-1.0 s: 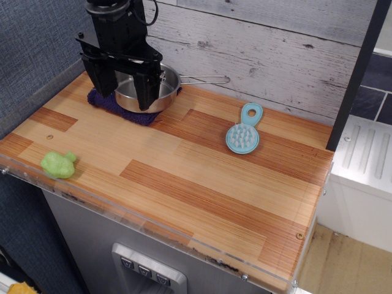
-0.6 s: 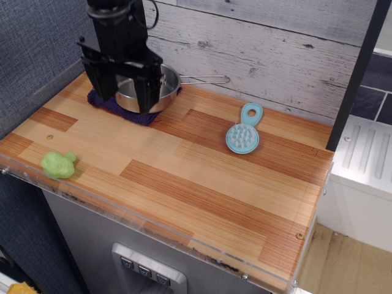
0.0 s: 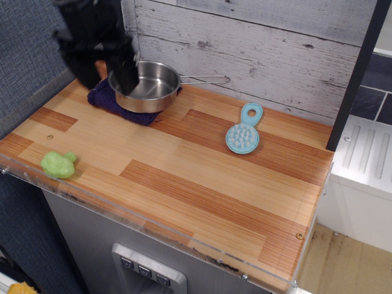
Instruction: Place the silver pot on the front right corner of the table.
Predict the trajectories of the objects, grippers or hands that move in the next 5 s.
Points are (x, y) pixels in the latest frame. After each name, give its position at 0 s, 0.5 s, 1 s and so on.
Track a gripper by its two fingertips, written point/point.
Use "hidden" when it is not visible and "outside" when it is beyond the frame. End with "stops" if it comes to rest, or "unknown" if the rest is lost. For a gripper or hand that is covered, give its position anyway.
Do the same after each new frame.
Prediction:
silver pot with wire handle: (148, 87) (148, 87) (148, 87) (147, 87) (142, 76) (139, 61) (164, 107) (181, 153) (190, 169) (206, 189) (209, 194)
black robot gripper: (91, 87)/(127, 94) (141, 75)/(170, 86) (149, 92)/(172, 107) (152, 104)/(166, 115) (155, 94)/(161, 98) (154, 71)/(160, 76) (184, 119)/(191, 123) (201, 170)/(208, 175) (209, 198)/(216, 205) (213, 188)/(241, 213) (145, 133)/(183, 151)

